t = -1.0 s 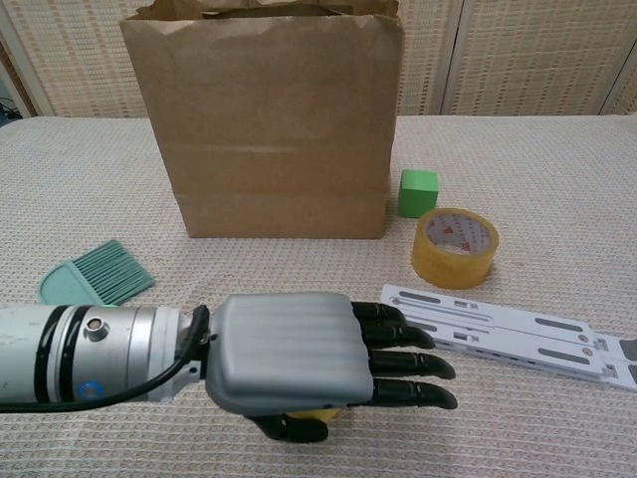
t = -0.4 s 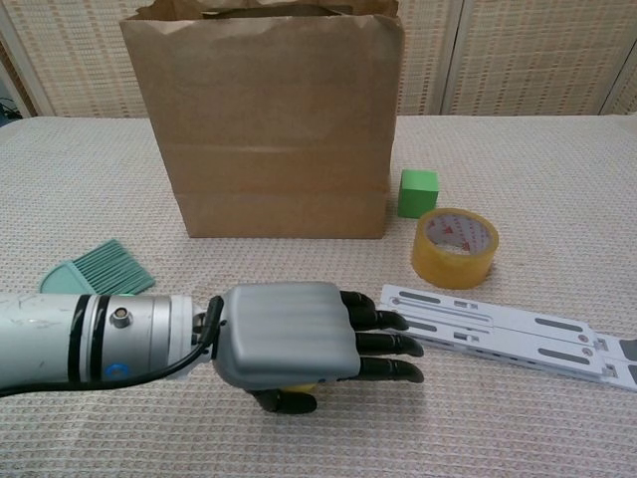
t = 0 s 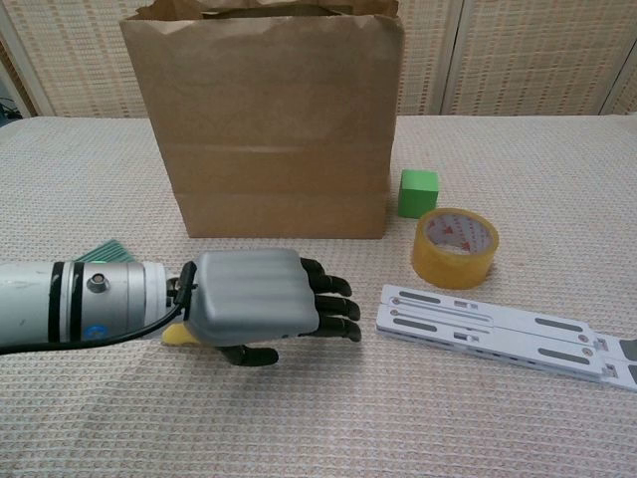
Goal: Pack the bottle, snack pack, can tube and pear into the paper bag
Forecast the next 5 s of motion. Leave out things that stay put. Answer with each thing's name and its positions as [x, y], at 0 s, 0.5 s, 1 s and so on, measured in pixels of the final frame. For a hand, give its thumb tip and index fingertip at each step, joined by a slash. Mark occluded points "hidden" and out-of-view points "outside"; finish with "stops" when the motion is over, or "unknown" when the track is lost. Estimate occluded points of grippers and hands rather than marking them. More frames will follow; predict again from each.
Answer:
yellow pear: [216, 322] [189, 302] [150, 284] [135, 279] [142, 283] [136, 299] [107, 295] [92, 203] [78, 44] hidden hidden
five-fingered robot hand: [275, 356]/[358, 337] [232, 314]/[317, 285] [170, 295]/[255, 254] [117, 294]/[204, 251] [92, 300]/[183, 254] [93, 322]/[183, 279] [91, 323]/[157, 296] [81, 233]/[143, 201] [87, 83]/[130, 33] outside outside

